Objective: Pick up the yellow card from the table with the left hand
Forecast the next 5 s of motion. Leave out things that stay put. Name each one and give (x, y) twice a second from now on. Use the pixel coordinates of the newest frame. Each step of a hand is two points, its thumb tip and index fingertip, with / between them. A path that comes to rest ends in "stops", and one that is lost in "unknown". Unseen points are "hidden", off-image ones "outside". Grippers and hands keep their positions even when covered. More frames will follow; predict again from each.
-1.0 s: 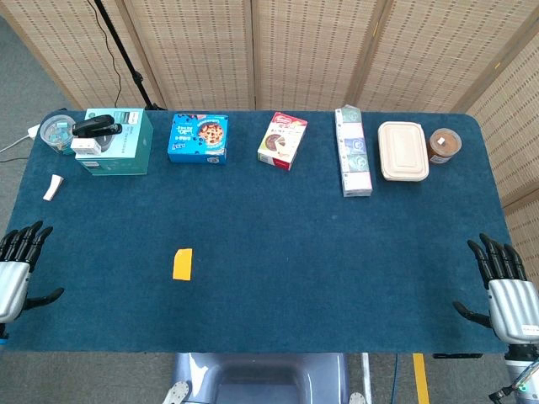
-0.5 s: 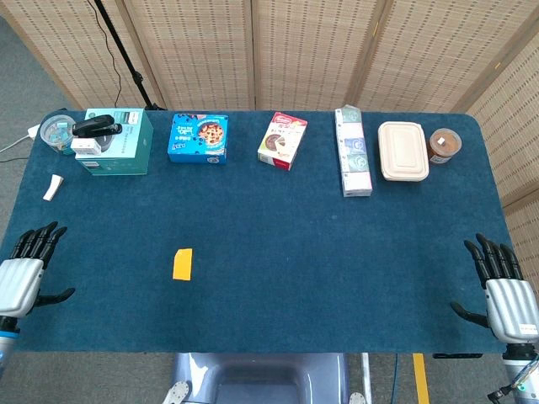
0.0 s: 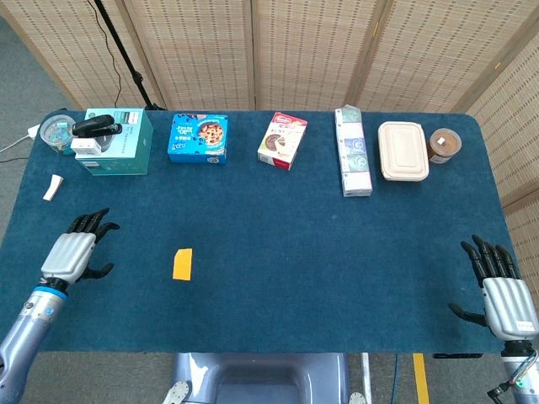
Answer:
left hand: (113, 264)/(119, 227) (156, 256)/(163, 235) (169, 258)/(176, 242) (173, 260)/(179, 247) (175, 263)/(181, 249) (176, 265)/(182, 251) (178, 264)/(183, 252) (179, 262)/(183, 254) (180, 259)/(183, 254) stops

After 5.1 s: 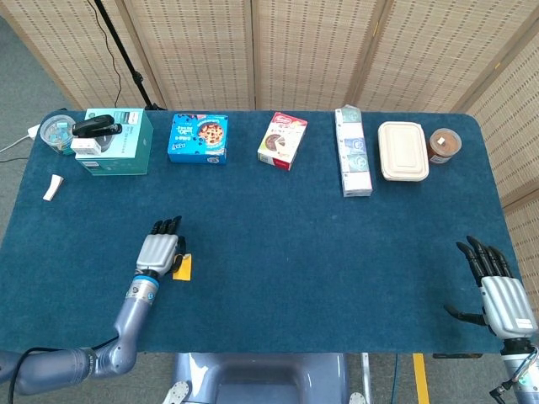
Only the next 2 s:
yellow card: (182, 267) (181, 270) (174, 284) (159, 263) (149, 241)
left hand: (181, 257)/(183, 254) (174, 262)/(176, 260) (163, 280)/(165, 279) (153, 261)/(155, 260) (148, 242)/(150, 239)

